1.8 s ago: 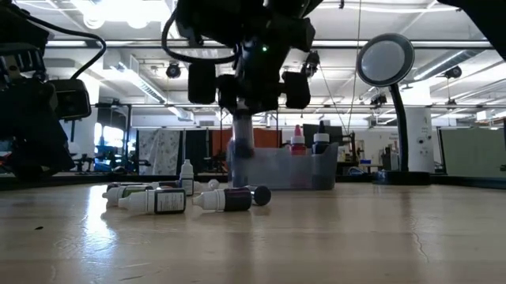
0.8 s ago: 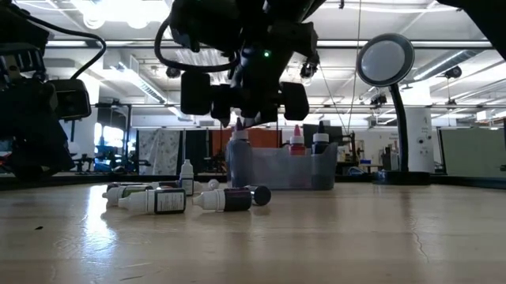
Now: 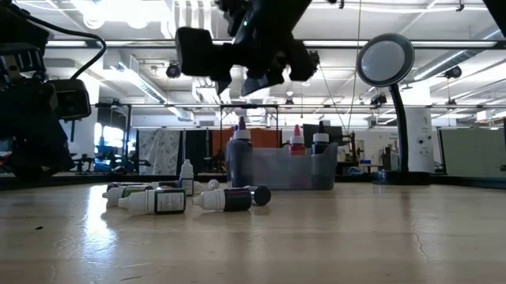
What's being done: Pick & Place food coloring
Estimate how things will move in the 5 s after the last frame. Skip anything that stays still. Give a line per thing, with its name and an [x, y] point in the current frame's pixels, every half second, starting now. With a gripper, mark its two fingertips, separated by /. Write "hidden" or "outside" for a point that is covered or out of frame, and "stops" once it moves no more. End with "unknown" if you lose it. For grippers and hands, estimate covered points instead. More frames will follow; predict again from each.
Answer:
robot's right gripper: [221, 92]/[242, 92] [210, 65]/[235, 70] [213, 27]/[252, 65] [254, 68]/[301, 109] [218, 50]/[279, 105] [177, 56]/[229, 103] outside/[103, 35] [97, 0]/[159, 66] outside/[118, 43] outside [217, 71]/[247, 87]

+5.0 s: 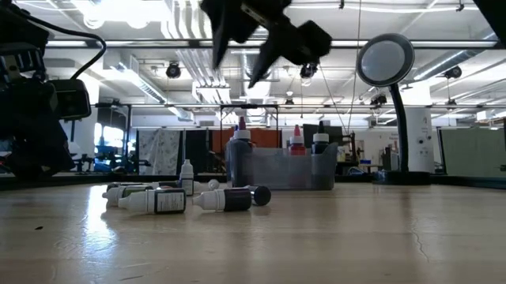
small red-label bottle: [256, 195] [256, 195] [256, 195] [266, 195] [314, 210] [322, 214] [324, 214] [325, 214] [337, 212] [322, 201] [281, 93]
robot's right gripper: [217, 71]/[247, 87] [242, 150]/[271, 157] [236, 181]/[260, 186] [248, 198]/[262, 200] [238, 175]/[239, 175] [261, 85]/[278, 97] [285, 154]/[330, 172] [276, 205]/[318, 212] [303, 225]/[321, 224] [299, 215]/[305, 216] [263, 47]/[267, 49]

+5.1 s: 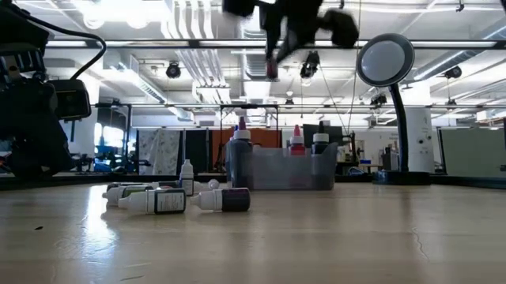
small red-label bottle: [272, 67] [289, 92] hidden hidden hidden hidden hidden hidden hidden hidden hidden
small dark dropper bottle: [120, 189] [120, 189] [120, 189] [120, 189] [120, 189] [120, 189] [120, 189] [120, 189] [118, 189] [129, 167] [192, 93]
robot's left gripper: [69, 160]/[64, 140] [69, 160]/[64, 140] [69, 160]/[64, 140] [70, 160]/[65, 139] [115, 145]/[120, 126] [107, 145]/[116, 125] [96, 151]/[108, 140] [121, 179]/[135, 172] [128, 198]/[140, 194] [134, 193]/[139, 192] [202, 78]/[204, 76]
robot's right gripper: [269, 59]/[273, 60] [296, 105]/[300, 107] [277, 92]/[284, 94] [251, 57]/[261, 69] [256, 43]/[270, 62] [275, 57]/[285, 72] [307, 84]/[314, 92] [323, 104]/[330, 110] [323, 104]/[330, 111] [318, 100]/[325, 105] [311, 48]/[321, 55]

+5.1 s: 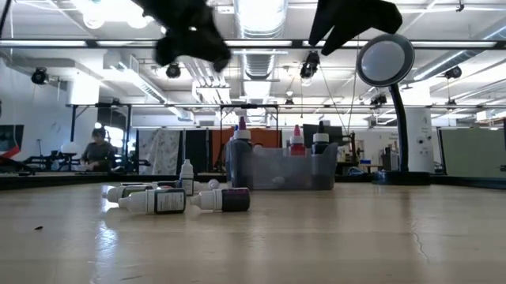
small purple-label bottle: [222, 200] [222, 200] [222, 200] [222, 200] [222, 200] [237, 165] [269, 95] hidden hidden hidden hidden
robot's left gripper: [224, 59]/[226, 57] [256, 92]/[263, 88] [204, 57]/[205, 48] [116, 93]/[118, 78] [85, 118]/[85, 105] [95, 135]/[97, 121] [125, 140]/[130, 125] [128, 150]/[135, 136] [135, 176]/[144, 171] [158, 195]/[167, 192] [164, 188]/[164, 188]
robot's right gripper: [312, 47]/[322, 54] [333, 50]/[342, 56] [319, 47]/[316, 60] [225, 121]/[221, 130] [218, 218]/[219, 209] [207, 134]/[210, 135] [268, 106]/[272, 106] [270, 79]/[280, 86] [313, 81]/[326, 84] [322, 94]/[336, 96] [325, 96]/[336, 98]

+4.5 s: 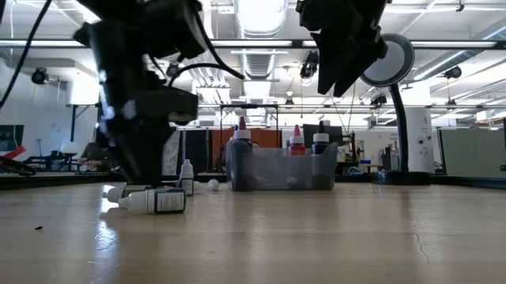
small dark green bottle: [139, 189] [134, 190] [130, 190] [125, 191] [116, 191] [127, 177] [219, 104] [261, 85] hidden hidden hidden
robot's left gripper: [158, 195]/[167, 192] [164, 188]/[164, 188] [152, 163]/[155, 162] [143, 178]/[153, 174] [134, 198]/[144, 196] [133, 197]/[134, 196] [222, 72]/[223, 72] [264, 90]/[270, 85] [186, 107]/[190, 103] [163, 167]/[175, 161] [170, 178]/[182, 173]
robot's right gripper: [322, 94]/[336, 96] [325, 96]/[336, 98] [328, 101]/[339, 101] [326, 101]/[337, 100] [332, 108]/[342, 106] [330, 106]/[342, 104] [325, 65]/[340, 66] [332, 56]/[346, 58] [336, 70]/[349, 74] [326, 88]/[342, 91] [325, 88]/[340, 91]

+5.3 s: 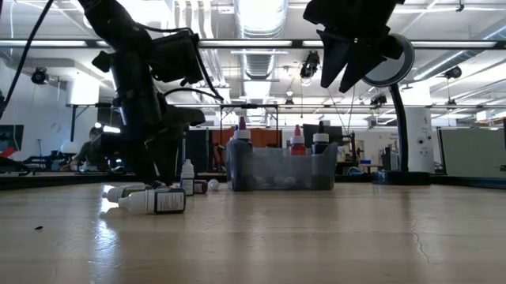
small pink-label bottle: [166, 187] [162, 187] [161, 186] [189, 157] [253, 88] hidden hidden hidden hidden hidden hidden
robot's left gripper: [164, 190]/[177, 186] [164, 189]/[175, 184] [159, 192]/[168, 188] [184, 159]/[188, 157] [253, 78]/[257, 74] [261, 81]/[269, 77] [193, 102]/[192, 98] [193, 124]/[192, 118] [194, 153]/[193, 153] [195, 165]/[194, 166] [195, 166]/[194, 166]
robot's right gripper: [325, 88]/[341, 91] [325, 88]/[341, 91] [324, 88]/[340, 91] [325, 88]/[341, 91] [329, 89]/[345, 92] [337, 90]/[353, 93] [329, 86]/[342, 90] [325, 84]/[338, 90] stops

